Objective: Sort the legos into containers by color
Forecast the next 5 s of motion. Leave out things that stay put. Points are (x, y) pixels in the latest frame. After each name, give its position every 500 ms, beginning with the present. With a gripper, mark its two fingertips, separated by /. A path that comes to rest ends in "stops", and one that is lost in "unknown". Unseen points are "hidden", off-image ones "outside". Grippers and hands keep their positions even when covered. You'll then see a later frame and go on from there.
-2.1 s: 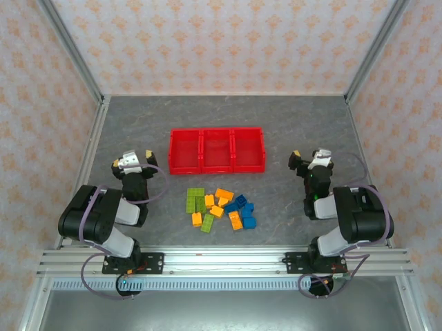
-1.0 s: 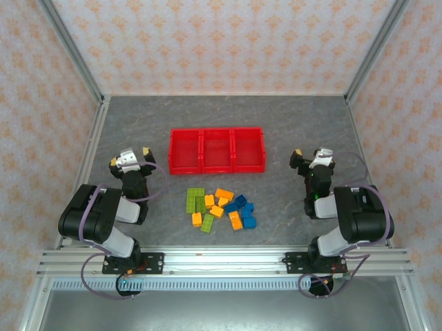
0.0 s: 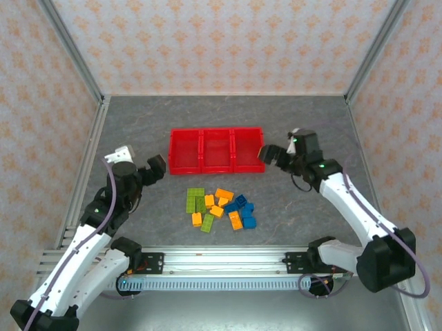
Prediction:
blue lego brick: (241, 201) (241, 201) (241, 201) hidden (241, 200) hidden hidden hidden hidden hidden (250, 148)
robot's left gripper: (133, 166)/(157, 157) (134, 174)/(156, 166) (132, 174)/(153, 166) (132, 174)/(154, 167) (132, 174)/(154, 167) (133, 175)/(155, 166) (133, 174)/(155, 166) (132, 173)/(154, 165) (133, 173)/(155, 165) (135, 172)/(156, 166) (138, 171)/(159, 166)
robot's right gripper: (263, 154)/(284, 161) (244, 194)/(265, 194) (236, 199)/(252, 195) (237, 202)/(250, 197) (239, 199)/(245, 197) (226, 165)/(233, 163) (244, 139)/(250, 139) (239, 143)/(253, 142) (237, 136)/(262, 137) (241, 188)/(264, 189) (237, 210)/(253, 211)

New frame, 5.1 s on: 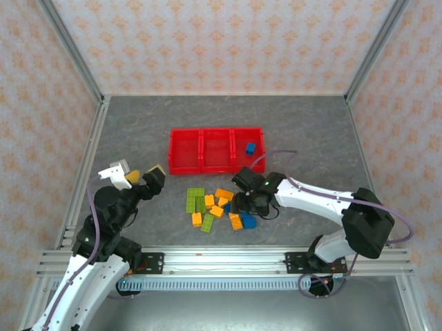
blue lego brick: (246, 213) (246, 213) (247, 211) (247, 196) (248, 160) (248, 145) (245, 145) stops
robot's right gripper: (237, 210)/(253, 211) (240, 211)/(252, 212) (246, 211)/(253, 210) (240, 191)/(247, 191) (252, 147)/(258, 147) (246, 136)/(252, 136) (239, 137)/(251, 138) (242, 151)/(264, 154) (246, 194)/(266, 196) (240, 202)/(256, 203) (245, 207)/(255, 207)

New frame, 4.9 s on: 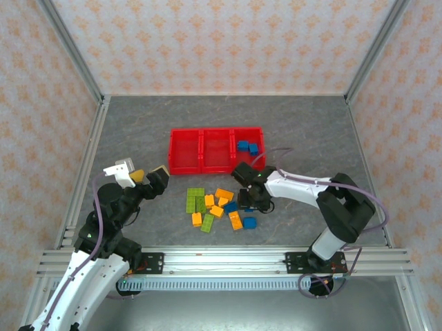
blue lego brick: (249, 207) (249, 200) hidden (245, 156) (245, 157) hidden (245, 157) (245, 157) hidden hidden (245, 157)
robot's right gripper: (243, 207)/(256, 207) (247, 202)/(253, 202) (238, 154)/(246, 154) (243, 152)/(254, 152) (242, 157)/(265, 159) (244, 206)/(267, 208) (239, 221)/(258, 222) (245, 222)/(258, 223) (248, 220)/(258, 219) (240, 161)/(250, 161) (243, 150)/(251, 149)

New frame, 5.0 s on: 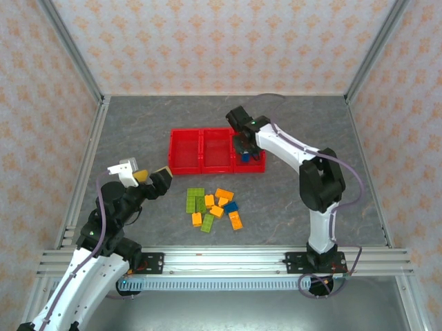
long orange lego brick: (235, 220) (235, 220) (235, 220) (235, 220) (235, 220) (235, 220) (238, 219) (233, 172) (228, 157) (223, 152) (218, 148)
robot's left gripper: (147, 171)/(167, 168) (147, 171)/(168, 168) (147, 171)/(168, 168) (147, 171)/(168, 168) (146, 171)/(167, 168) (146, 171)/(167, 168) (146, 171)/(167, 168) (144, 171)/(164, 168) (150, 176)/(170, 171) (156, 179)/(176, 174) (156, 177)/(176, 173)
robot's right gripper: (242, 149)/(251, 148) (245, 147)/(255, 146) (241, 149)/(263, 146) (227, 183)/(252, 178) (226, 216)/(248, 208) (228, 223)/(243, 218) (234, 221)/(241, 218) (227, 177)/(234, 176) (213, 133)/(219, 132) (207, 141)/(217, 140) (206, 144)/(224, 142)

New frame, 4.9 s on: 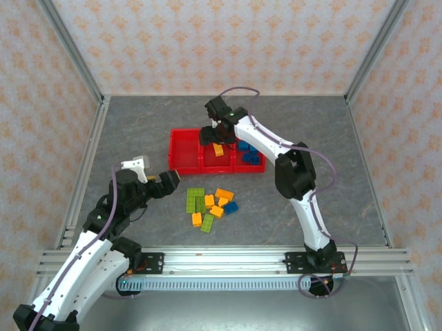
robot's left gripper: (155, 178)/(176, 173) (162, 179)/(181, 174) (165, 179)/(184, 177) stops
robot's right gripper: (204, 142)/(222, 140) (210, 162)/(231, 158) (216, 179)/(235, 175) (218, 189)/(235, 183) (218, 195)/(235, 188) (222, 192)/(232, 189) (224, 185)/(230, 183) (217, 144)/(221, 144) (214, 142)/(218, 142) (207, 144)/(222, 142) (210, 159)/(230, 155)

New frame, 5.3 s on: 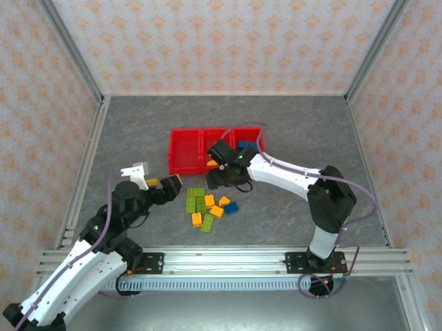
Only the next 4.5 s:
small orange lego brick: (209, 201) (211, 202) (214, 202) (216, 202) (217, 202) (217, 202) (220, 201) hidden hidden (215, 151)
small orange lego brick: (217, 211) (219, 214) (222, 217) stops
robot's right gripper: (213, 183)/(231, 180) (206, 197)/(218, 195) (205, 196)/(214, 194) (210, 195)/(220, 193) (212, 197)/(223, 194) (210, 198)/(221, 195) (216, 199)/(224, 197) (211, 181)/(218, 179) (214, 138)/(221, 137) (208, 141)/(220, 140)

